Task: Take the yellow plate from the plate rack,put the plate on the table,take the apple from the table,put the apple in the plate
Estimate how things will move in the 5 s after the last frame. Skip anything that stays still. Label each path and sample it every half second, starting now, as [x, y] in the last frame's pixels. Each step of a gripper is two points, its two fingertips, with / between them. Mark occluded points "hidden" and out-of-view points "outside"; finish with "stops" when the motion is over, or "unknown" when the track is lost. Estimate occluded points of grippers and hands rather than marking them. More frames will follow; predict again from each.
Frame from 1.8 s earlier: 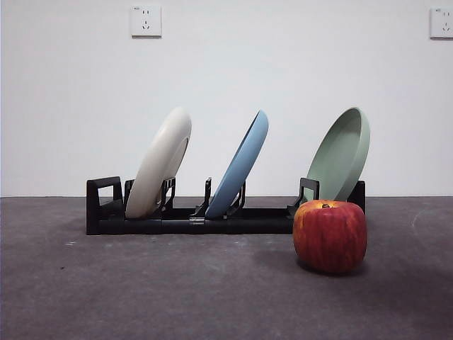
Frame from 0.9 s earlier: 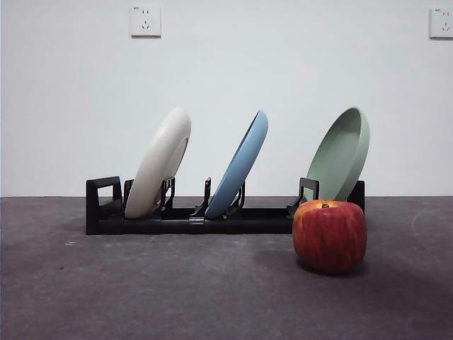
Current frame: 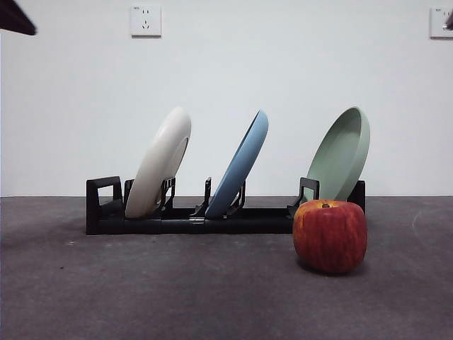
cream plate: [159, 163] [159, 163] [159, 163] [159, 161] [162, 134] hidden hidden [149, 196] [167, 259] [168, 263] [168, 263]
left gripper: [35, 33]/[35, 30] [94, 27]/[98, 23] [165, 91]/[183, 80] [171, 114]/[187, 111] [181, 83]/[188, 84] outside outside [203, 181]/[210, 190] [223, 181]/[251, 184] outside outside
right gripper: [444, 26]/[448, 29] [409, 41]/[427, 51] [409, 48]/[433, 63] [413, 53]/[437, 68] [413, 54]/[438, 68] [413, 54]/[438, 68] [412, 54]/[437, 68] [413, 54]/[437, 68] [395, 49]/[433, 72] [344, 89]/[401, 110] [298, 167]/[363, 173]

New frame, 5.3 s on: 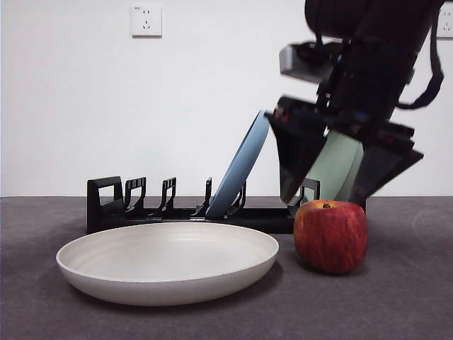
red apple: [330, 236] [330, 235] [322, 186] [197, 124] [180, 234] [182, 234] [176, 235] stops
left gripper: outside outside outside outside outside outside outside outside outside [74, 23]/[79, 20] [57, 1]/[61, 0]
right gripper: [286, 203]/[352, 203] [294, 241]/[357, 229] [290, 193]/[350, 174] [160, 123]/[226, 123] [144, 244]/[212, 220] [144, 244]/[216, 222] [136, 226]/[211, 216] [188, 100]/[243, 111] [318, 28]/[339, 37] outside outside

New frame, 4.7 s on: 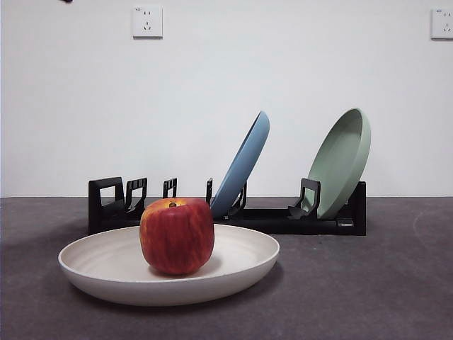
left gripper: [67, 2]/[71, 1] [50, 1]/[54, 0] [18, 83]/[22, 77] outside outside outside outside outside outside outside outside

